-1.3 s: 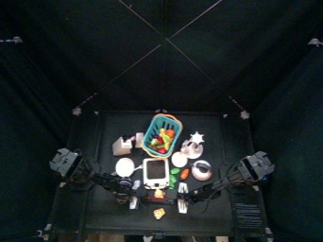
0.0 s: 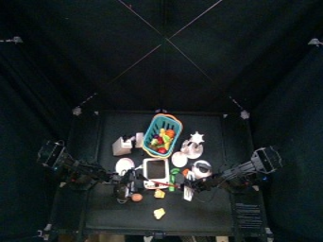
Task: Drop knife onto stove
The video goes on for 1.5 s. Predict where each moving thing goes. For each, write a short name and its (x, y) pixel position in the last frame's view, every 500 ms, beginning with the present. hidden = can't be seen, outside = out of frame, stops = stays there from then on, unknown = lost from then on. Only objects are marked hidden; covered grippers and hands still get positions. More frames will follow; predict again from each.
red knife: (164, 184) (164, 173) stops
robot's left gripper: (147, 187) (143, 183) stops
robot's right gripper: (180, 195) (175, 177) (174, 178) (172, 175)

